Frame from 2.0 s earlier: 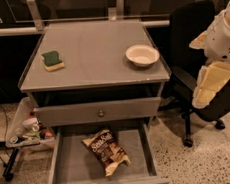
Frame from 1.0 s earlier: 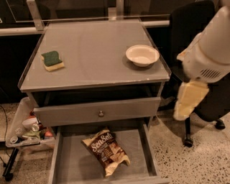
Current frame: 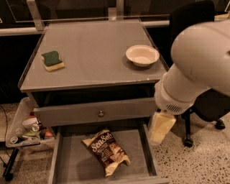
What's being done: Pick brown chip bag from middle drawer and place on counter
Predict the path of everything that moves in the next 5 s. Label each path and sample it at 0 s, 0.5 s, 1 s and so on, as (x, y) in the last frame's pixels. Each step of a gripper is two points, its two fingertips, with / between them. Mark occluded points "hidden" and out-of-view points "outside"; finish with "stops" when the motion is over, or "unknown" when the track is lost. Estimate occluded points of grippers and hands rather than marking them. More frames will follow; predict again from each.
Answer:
robot gripper: (154, 143)/(157, 88) (132, 165)/(137, 115) (118, 173)/(125, 127) (110, 175)/(117, 132) (101, 173)/(110, 134) (97, 173)/(107, 135) (97, 173)/(107, 137) (100, 169)/(111, 137) (104, 167)/(114, 139) (105, 167)/(115, 142) (104, 168)/(114, 146)

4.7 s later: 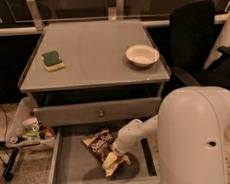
brown chip bag: (107, 151) (106, 152) (106, 151) (107, 151) (107, 150) (108, 152) (108, 153) (106, 153) (105, 154) (103, 155) (98, 153)
robot gripper: (105, 167)/(114, 143) (104, 169)/(114, 148) (106, 166)/(113, 153) (108, 163)/(113, 155) (108, 160)/(113, 154) (110, 162)/(115, 155) (111, 164)/(116, 157) (109, 165)/(114, 157) (108, 167)/(114, 159) (107, 169)/(112, 160) (103, 168)/(109, 158)

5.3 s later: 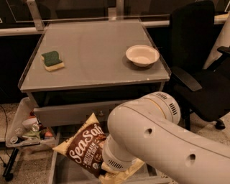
brown chip bag: (98, 153) (97, 132) (93, 108) (92, 91) (91, 87) (89, 74) (88, 65) (87, 58) (90, 56) stops
robot gripper: (103, 168)/(109, 158) (101, 146)/(107, 137) (98, 121)/(104, 112) (97, 104)/(103, 95) (96, 98)/(102, 90) (94, 85)/(100, 77) (93, 73)/(98, 66) (92, 66)/(98, 59) (95, 63)/(100, 56) stops

